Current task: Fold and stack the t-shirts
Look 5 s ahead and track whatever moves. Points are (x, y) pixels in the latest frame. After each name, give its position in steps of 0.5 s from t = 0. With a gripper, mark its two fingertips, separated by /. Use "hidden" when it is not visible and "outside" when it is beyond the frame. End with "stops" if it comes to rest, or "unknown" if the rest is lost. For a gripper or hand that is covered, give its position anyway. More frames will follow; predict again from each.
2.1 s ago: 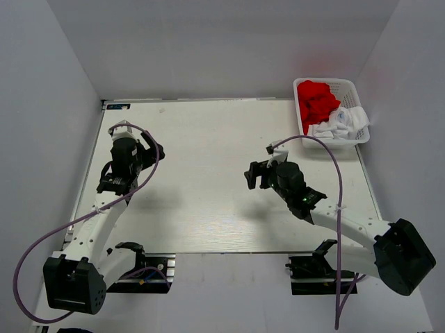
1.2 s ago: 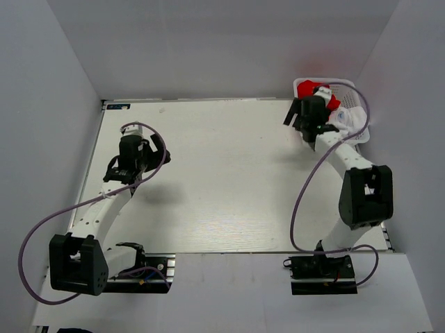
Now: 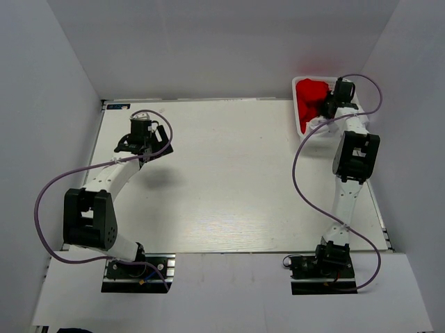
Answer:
white t-shirt: (338, 121) (336, 111) (348, 89) (342, 97) (331, 122) (330, 123) (329, 114) (298, 91) (225, 111) (227, 164) (227, 164)
red t-shirt: (313, 103) (319, 93) (336, 71) (328, 79) (315, 103) (315, 104) (316, 105) stops
robot's left gripper: (150, 156)/(170, 149) (153, 149)/(173, 142) (154, 140)/(174, 134) (155, 143)/(175, 137) (158, 151)/(178, 145) (160, 154)/(179, 147) (161, 154)/(180, 148) (158, 156)/(177, 150) (145, 162)/(163, 149) (150, 177)/(167, 164) (185, 195)/(204, 190)
robot's right gripper: (320, 111)/(320, 111) (346, 70)/(347, 71) (372, 25)/(373, 25) (361, 43)/(362, 43) (328, 97)/(348, 102) (335, 107)/(351, 110) (337, 106)/(337, 106) (316, 36)/(316, 36) (250, 67)/(250, 67) (260, 139)/(278, 141) (262, 184)/(280, 186)

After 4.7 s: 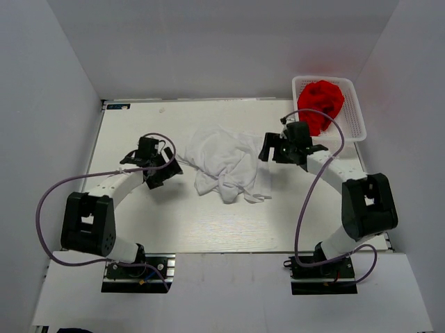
white t-shirt: (227, 164) (227, 164) (228, 163) (232, 157) (243, 142) (253, 132) (240, 153) (225, 178) (222, 187) (222, 186) (221, 166)
robot's left gripper: (164, 183)/(182, 172) (190, 194)/(206, 192) (200, 188)/(200, 188) (194, 154)/(194, 154) (158, 113)/(158, 113) (126, 96)/(126, 96) (131, 84)/(131, 84) (150, 136)/(168, 129) (145, 141)/(165, 132) (153, 171)/(172, 163) (158, 149)/(175, 140)
robot's right gripper: (260, 157)/(278, 158) (263, 195)/(281, 196) (264, 195)/(264, 195) (282, 145)/(282, 145) (337, 105)/(337, 105) (384, 89)/(384, 89) (365, 71)/(365, 71) (278, 103)/(279, 103) (257, 121)/(277, 119) (258, 167)/(276, 168) (254, 145)/(272, 148)

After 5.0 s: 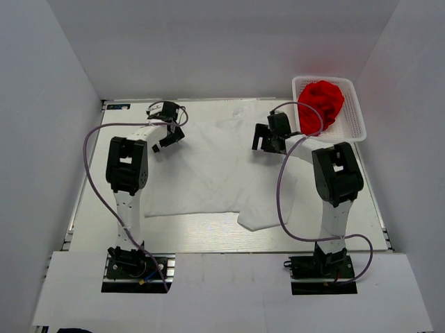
white t-shirt: (221, 166) (220, 154) (220, 154) (220, 154) (220, 154) (220, 154) (220, 154) (219, 150) (218, 143) (218, 138) (217, 136)
robot's left gripper: (158, 150)/(175, 141) (152, 138)/(170, 130) (138, 194)/(155, 178) (137, 210)/(153, 196) (147, 198)/(147, 198) (147, 197)/(147, 197) (147, 197)/(147, 197) (149, 176)/(149, 176) (146, 156)/(146, 156) (147, 143)/(147, 143) (139, 154)/(154, 140)
robot's right gripper: (254, 146)/(272, 149) (250, 128)/(268, 129) (254, 156)/(273, 156) (258, 180)/(277, 179) (260, 209)/(280, 207) (260, 212)/(276, 211) (271, 208)/(271, 208) (266, 178)/(266, 178) (272, 157)/(272, 157) (266, 140)/(266, 140) (245, 142)/(263, 144)

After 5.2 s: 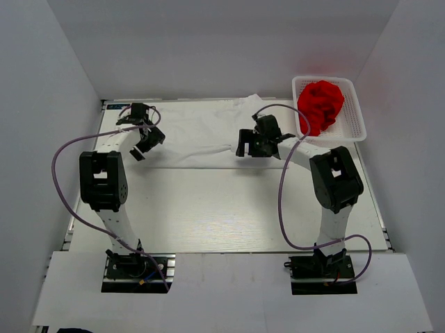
white t-shirt: (217, 136) (217, 136) (217, 136) (217, 136) (217, 136) (217, 134) (217, 134) (217, 134) (217, 142) (218, 171) (218, 171)
robot's left gripper: (144, 157)/(160, 144) (151, 157)/(167, 144) (151, 158)/(167, 145) (151, 157)/(166, 145) (149, 154)/(165, 142) (149, 154)/(165, 141) (146, 154)/(163, 143) (147, 152)/(164, 140) (148, 168)/(164, 156) (143, 200)/(159, 184) (130, 149)/(146, 133)
robot's right gripper: (237, 153)/(255, 154) (237, 149)/(245, 149) (241, 143)/(241, 143) (241, 117)/(243, 117) (242, 128)/(260, 128) (233, 124)/(249, 127) (240, 120)/(257, 122) (252, 130)/(271, 132) (255, 157)/(273, 161) (264, 186)/(284, 188) (255, 136)/(276, 137)

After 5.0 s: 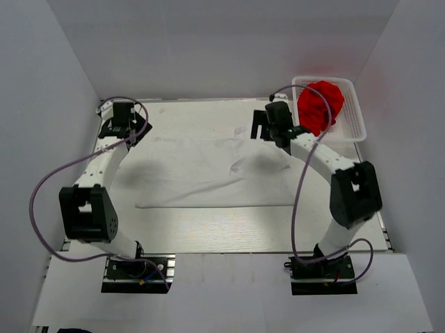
white t-shirt: (218, 171) (218, 171) (218, 171) (217, 171) (217, 170) (215, 175) (212, 184) (211, 186) stops
robot's left gripper: (129, 146)/(145, 130) (140, 145)/(156, 134) (144, 146)/(158, 138) (147, 143)/(157, 136) (157, 138)/(157, 138) (154, 145)/(154, 145) (144, 157)/(144, 157) (140, 152)/(140, 152) (136, 168)/(138, 165) (127, 182)/(141, 165) (144, 171)/(160, 156)
robot's right gripper: (255, 132)/(275, 133) (252, 112)/(271, 113) (248, 121)/(265, 121) (253, 120)/(258, 120) (254, 121)/(254, 121) (263, 133)/(263, 133) (270, 165)/(270, 165) (274, 171)/(274, 171) (266, 174)/(270, 174) (253, 188)/(270, 186) (229, 182)/(244, 177)

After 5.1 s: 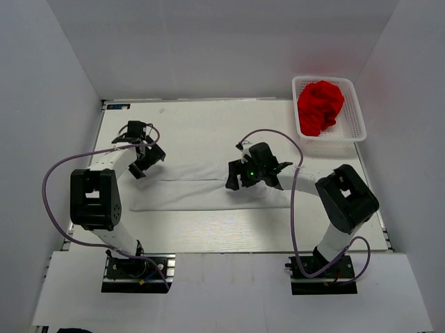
robot's left gripper: (145, 174)/(161, 161) (145, 180)/(162, 167) (143, 181)/(160, 168) (143, 180)/(159, 167) (143, 173)/(159, 160) (144, 188)/(161, 174) (141, 184)/(157, 169) (149, 187)/(166, 175) (170, 210)/(189, 200) (161, 207)/(182, 194) (159, 188)/(180, 177)
robot's right gripper: (226, 186)/(239, 181) (219, 207)/(232, 199) (223, 194)/(240, 187) (206, 201)/(221, 192) (215, 202)/(231, 194) (229, 210)/(247, 205) (236, 191)/(256, 188) (251, 186)/(272, 188) (247, 152)/(265, 151) (235, 141)/(253, 136) (224, 161)/(243, 158)

